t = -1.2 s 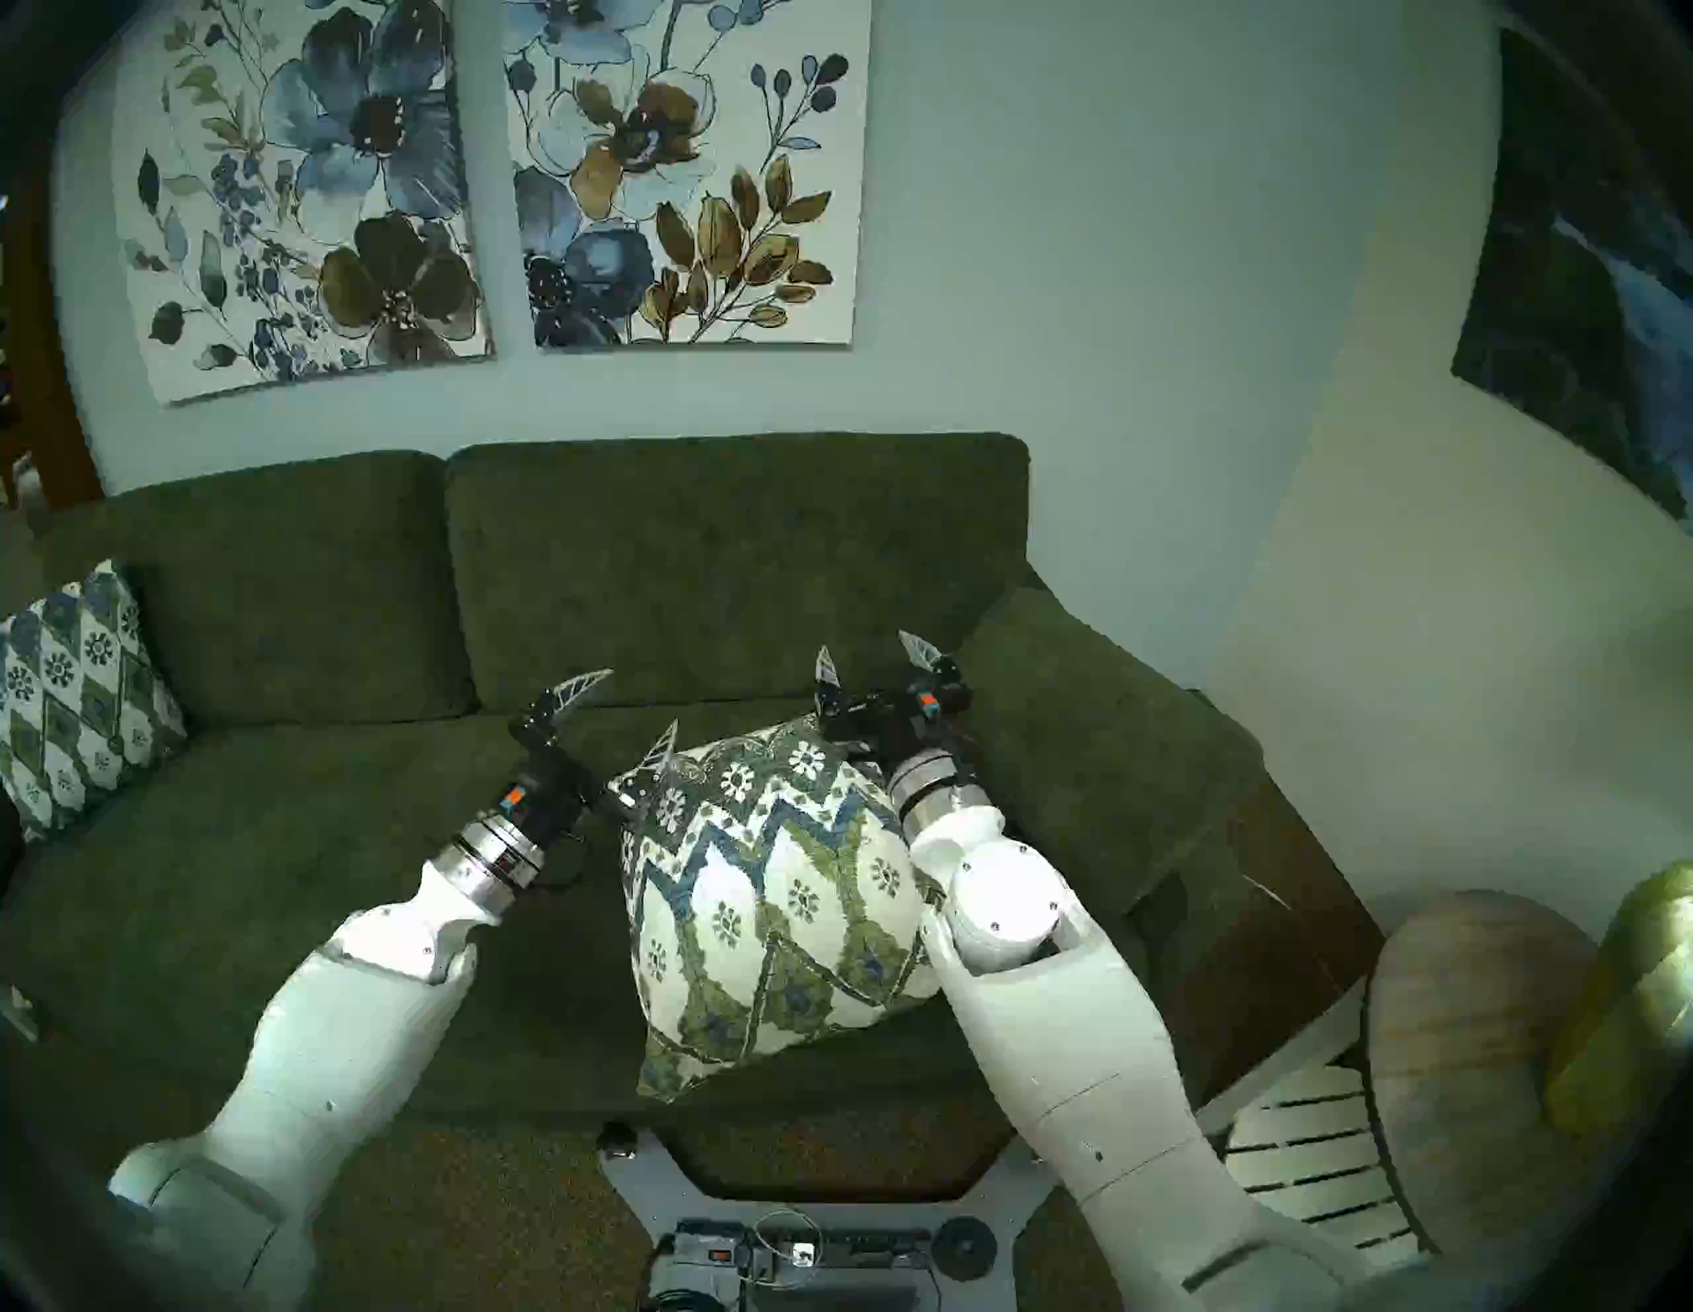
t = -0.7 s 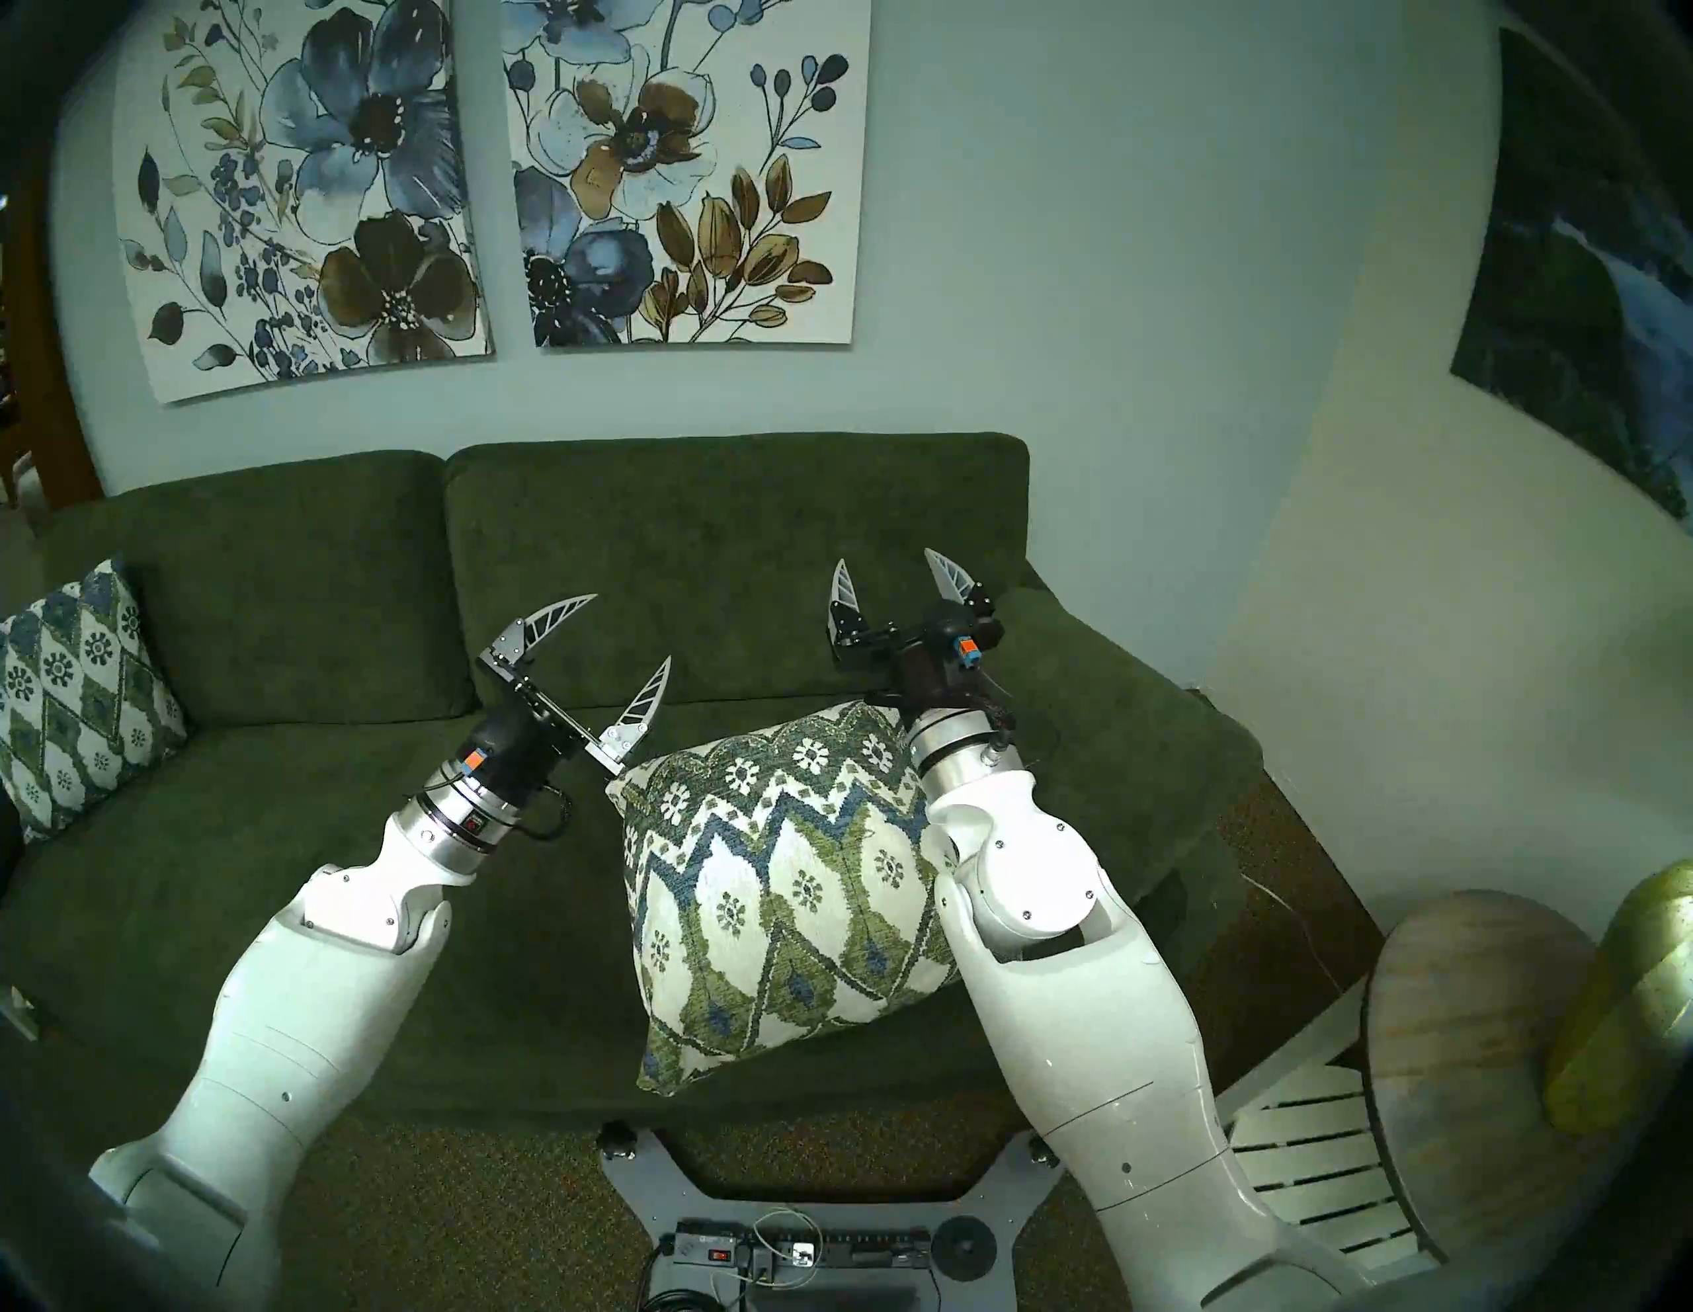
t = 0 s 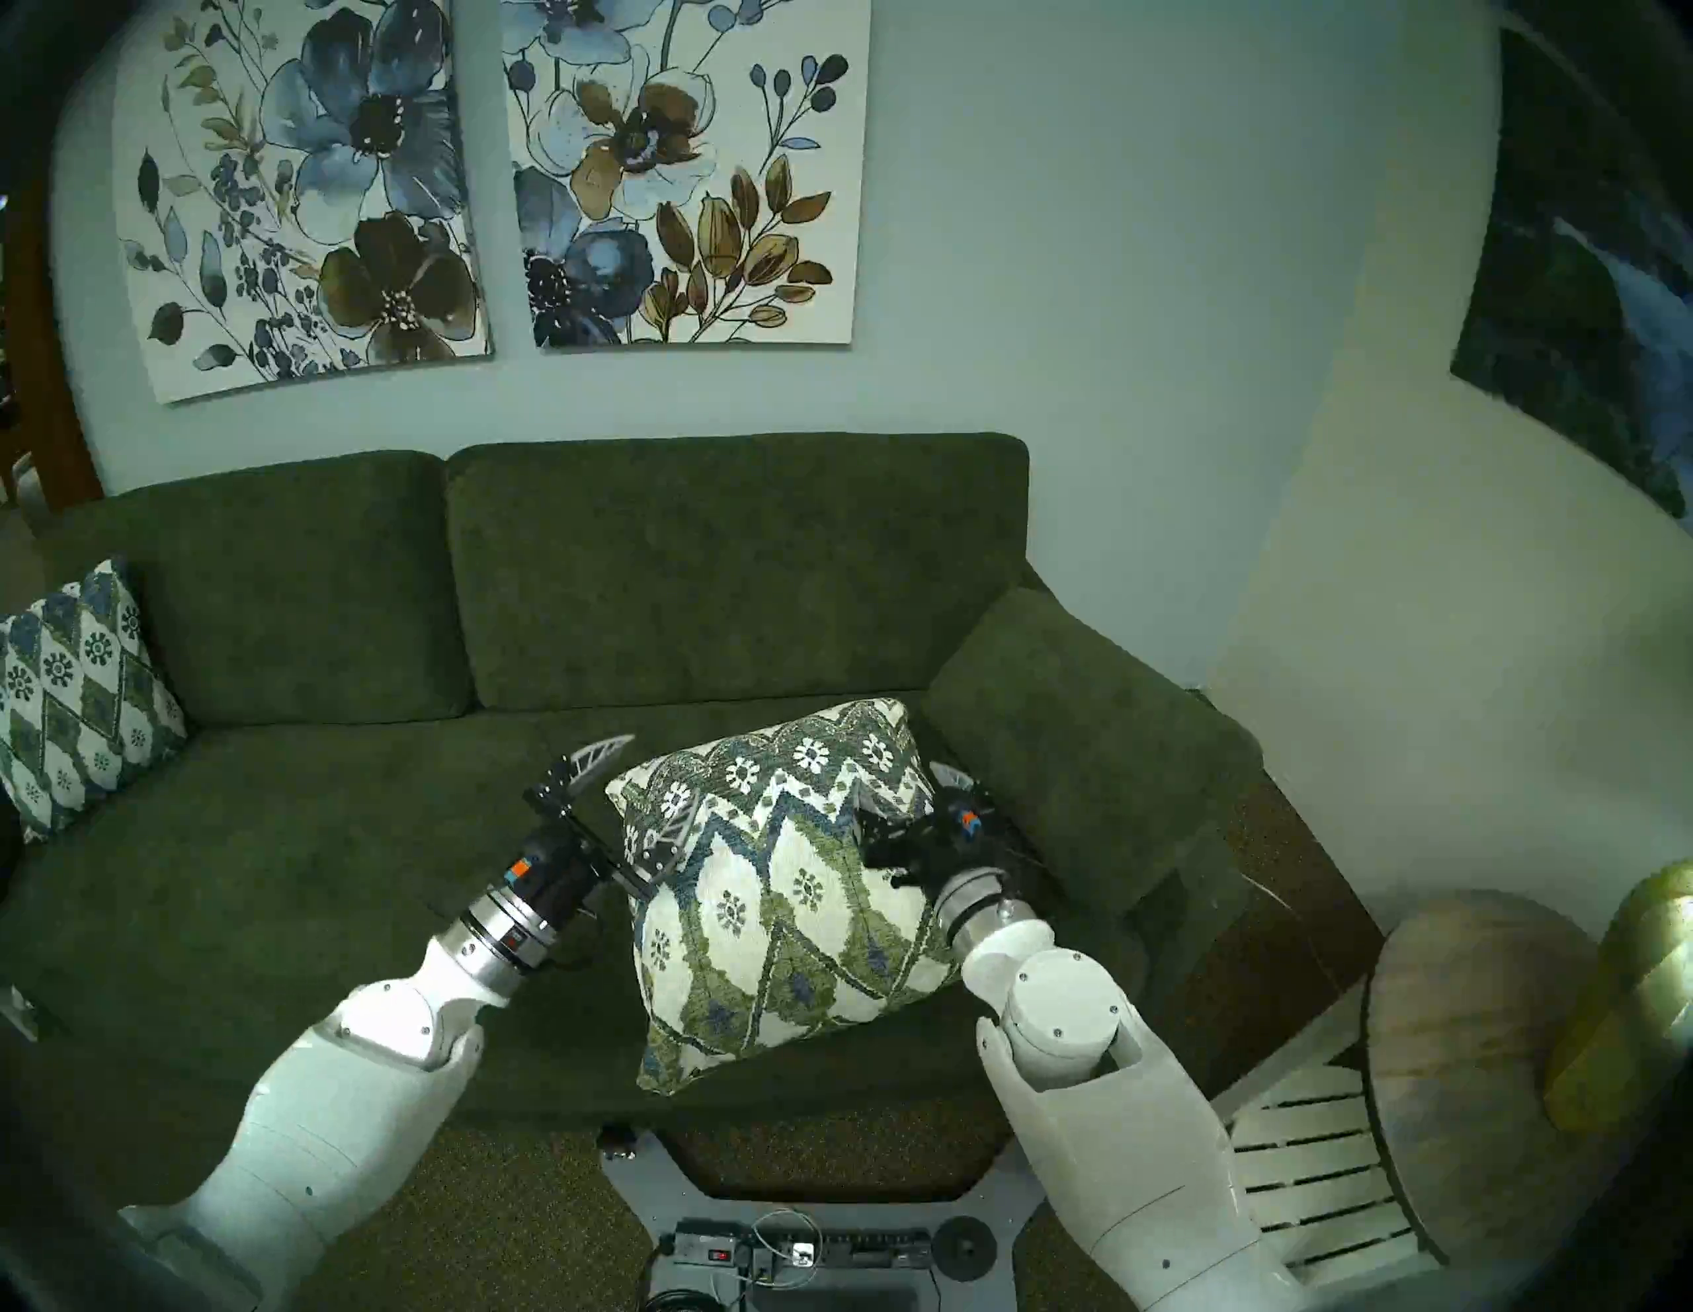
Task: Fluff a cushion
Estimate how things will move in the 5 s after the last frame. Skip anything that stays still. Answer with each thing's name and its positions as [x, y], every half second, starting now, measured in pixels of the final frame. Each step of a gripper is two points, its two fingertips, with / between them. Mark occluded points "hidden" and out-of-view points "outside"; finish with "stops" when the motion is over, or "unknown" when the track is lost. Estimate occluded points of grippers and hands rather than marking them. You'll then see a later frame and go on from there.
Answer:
robot's left gripper: [598, 761]/[663, 812] [655, 894]/[711, 935] [665, 874]/[720, 907] [643, 804]/[697, 849] [616, 750]/[673, 806] [598, 719]/[659, 786] [618, 831]/[674, 885] [652, 898]/[704, 943] [662, 894]/[714, 933] [654, 856]/[706, 900] [604, 839]/[659, 890]
robot's right gripper: [944, 788]/[874, 805] [934, 898]/[870, 917] [921, 862]/[858, 883] [929, 761]/[861, 784] [945, 679]/[870, 704] [961, 659]/[880, 686] [935, 846]/[868, 870] [929, 906]/[866, 929] [923, 901]/[860, 924] [933, 870]/[871, 891] [952, 810]/[886, 830]

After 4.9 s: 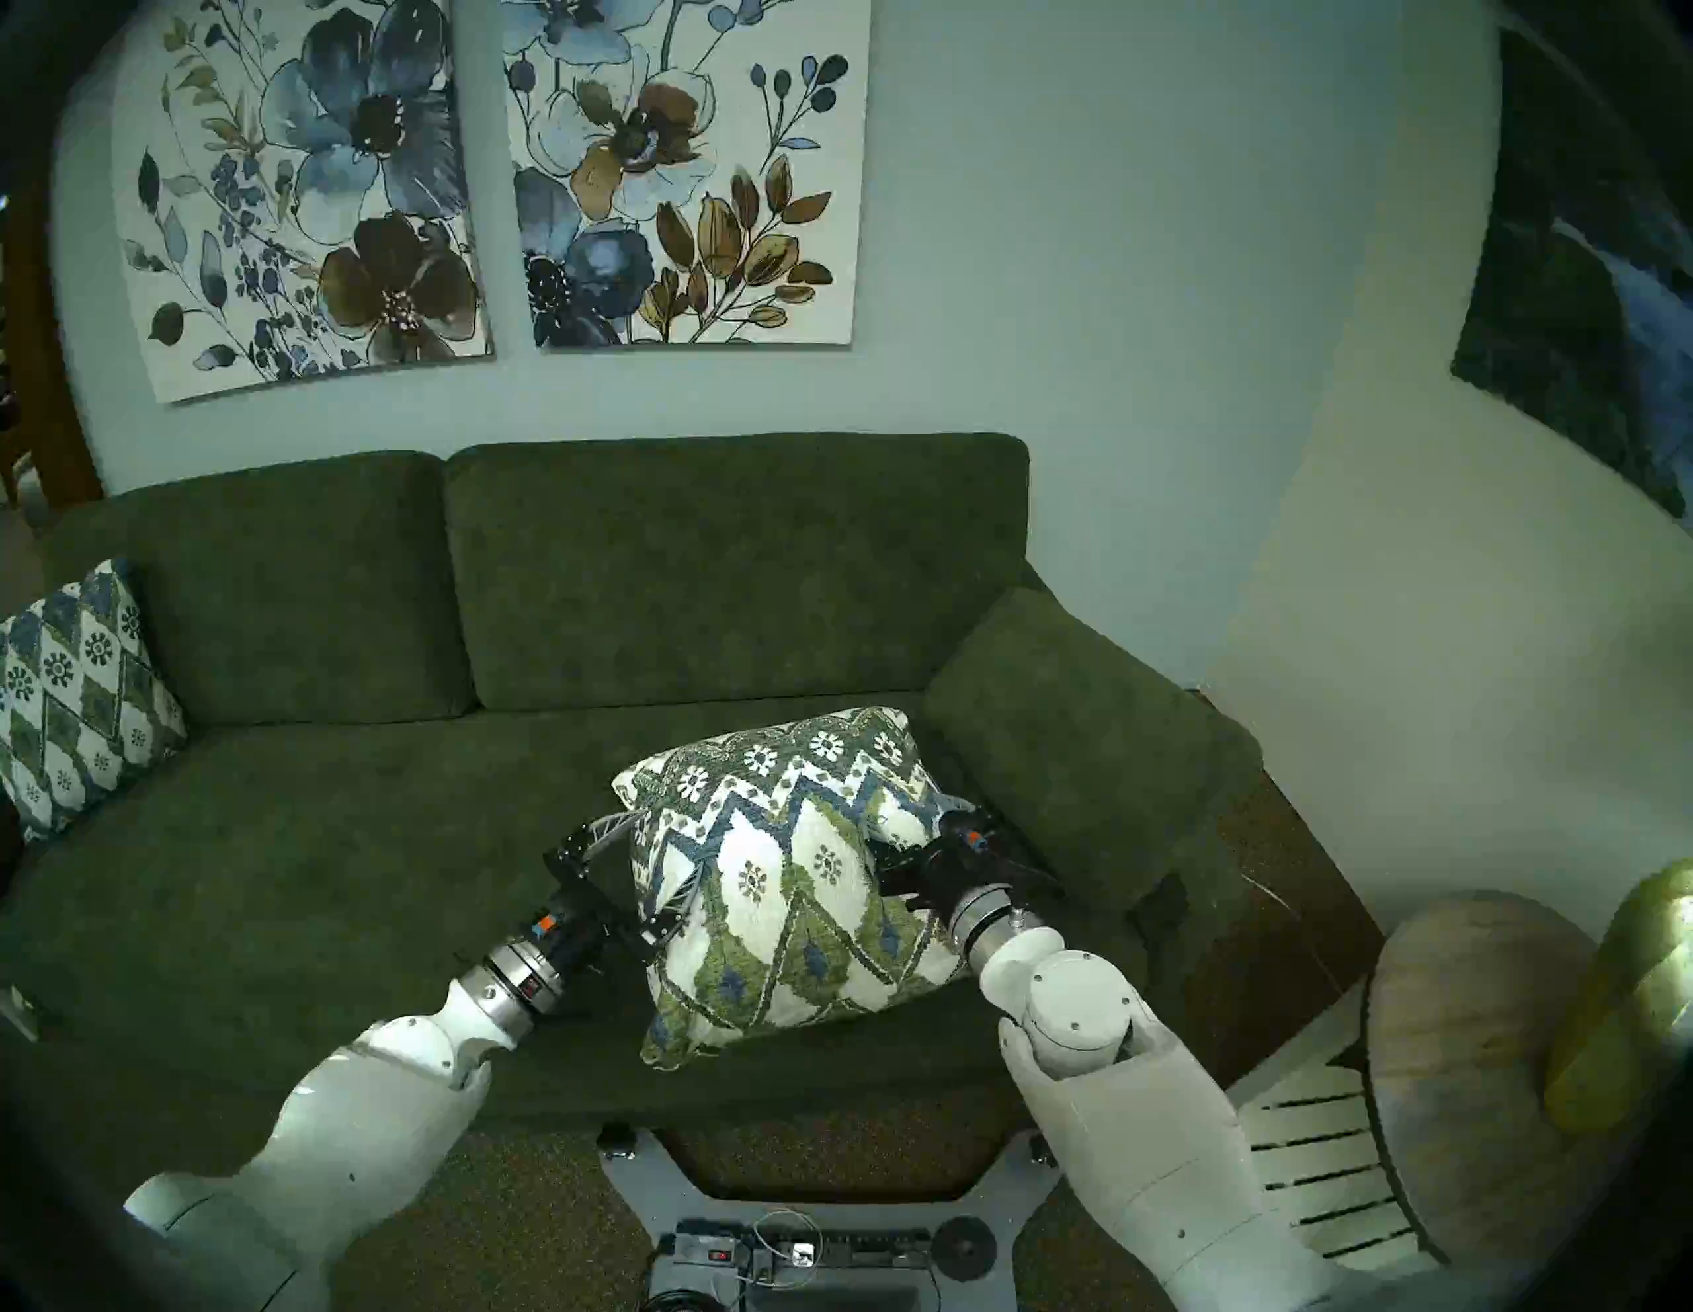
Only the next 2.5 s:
robot's left gripper: [616, 835]/[671, 885] [549, 850]/[605, 903] [499, 914]/[557, 966] [526, 1000]/[586, 1056] [434, 878]/[504, 930] [434, 819]/[508, 873]
robot's right gripper: [947, 822]/[883, 842] [982, 782]/[914, 804] [1077, 787]/[1006, 807] [1097, 821]/[1027, 842] [1121, 816]/[1049, 837] [1127, 787]/[1053, 809]

